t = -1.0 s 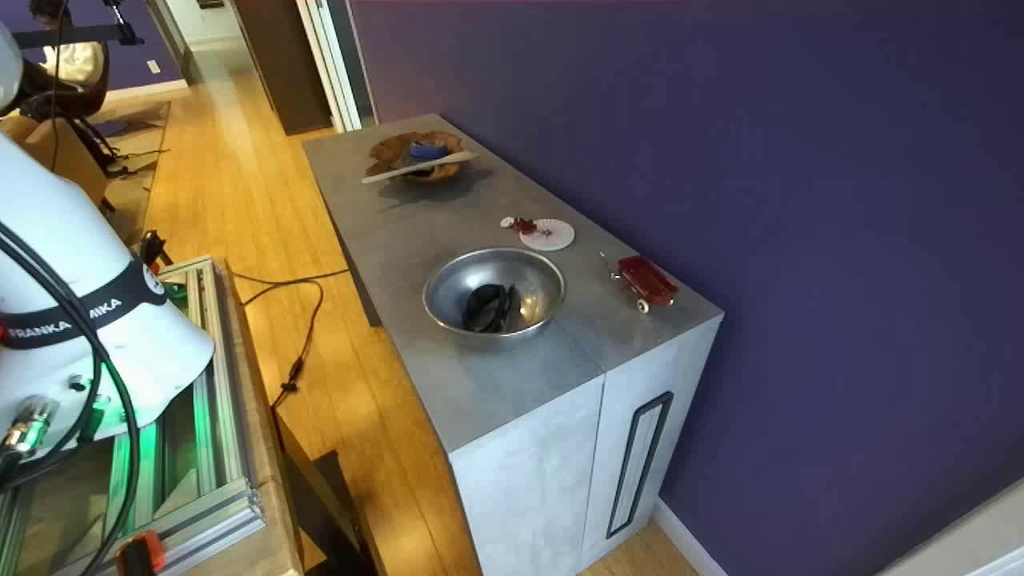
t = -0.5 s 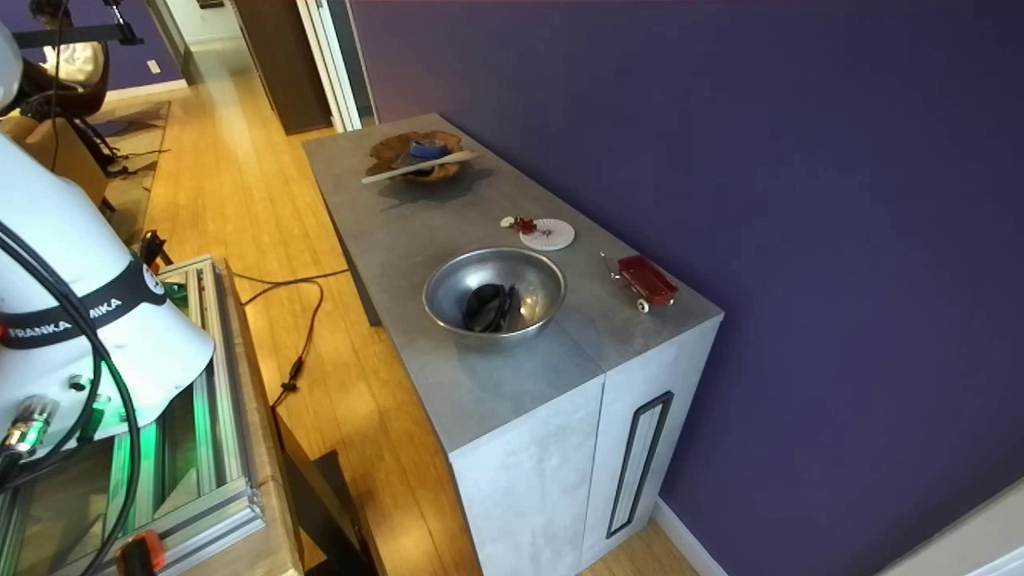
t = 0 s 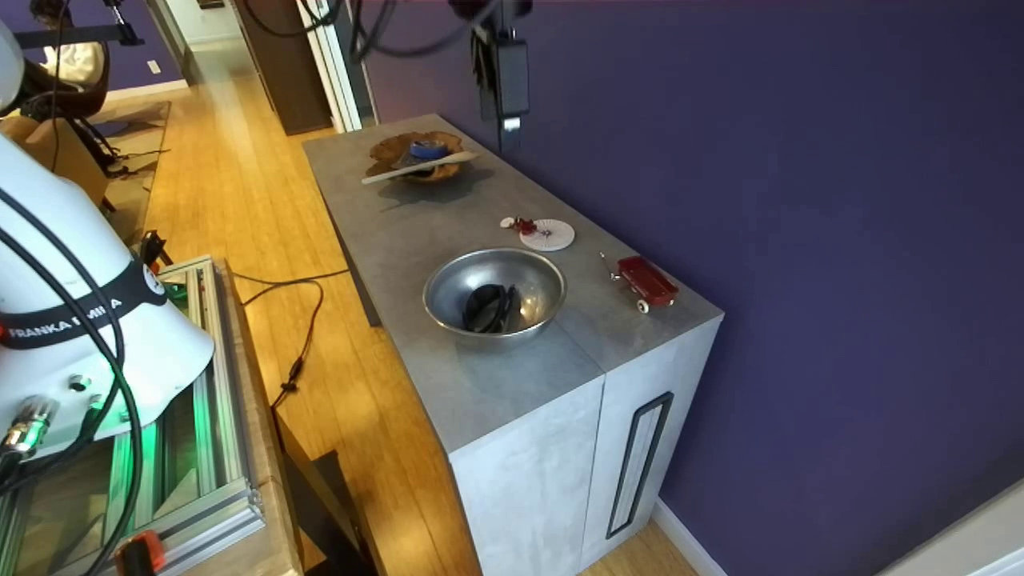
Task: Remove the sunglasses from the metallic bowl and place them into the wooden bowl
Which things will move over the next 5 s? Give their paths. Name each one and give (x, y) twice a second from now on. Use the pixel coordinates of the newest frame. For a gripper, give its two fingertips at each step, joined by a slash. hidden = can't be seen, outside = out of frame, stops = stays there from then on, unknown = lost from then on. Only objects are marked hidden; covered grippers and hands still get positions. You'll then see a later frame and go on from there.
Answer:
black sunglasses: (491, 309) (491, 309) (491, 309) (491, 309) (491, 309) (493, 309) (494, 309) (474, 289) (437, 182) (410, 173) (397, 166)
gripper: (512, 142)/(494, 114) (498, 268)/(485, 226) (514, 265)/(488, 226) (522, 287)/(486, 247) (524, 310)/(486, 272) (522, 331)/(489, 303) (509, 323)/(498, 314) (504, 285)/(496, 282) (461, 175)/(454, 175) (406, 160)/(399, 160) (406, 151)/(400, 152)

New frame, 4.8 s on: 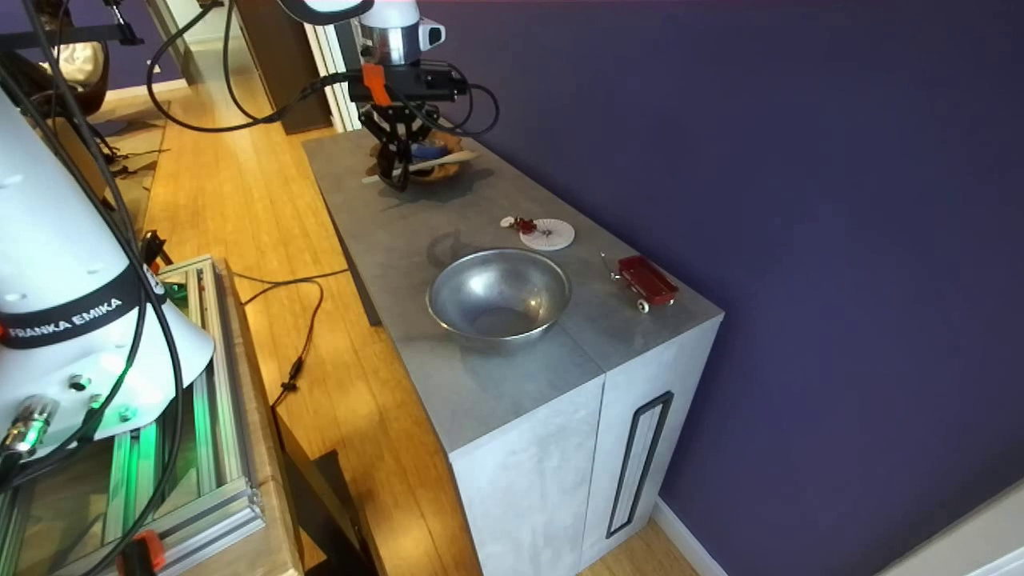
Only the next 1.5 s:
black sunglasses: (394, 168) (401, 163) (409, 157) (414, 154)
gripper: (410, 161)/(403, 161) (394, 131)/(388, 132) (417, 133)/(412, 134) (422, 145)/(409, 148)

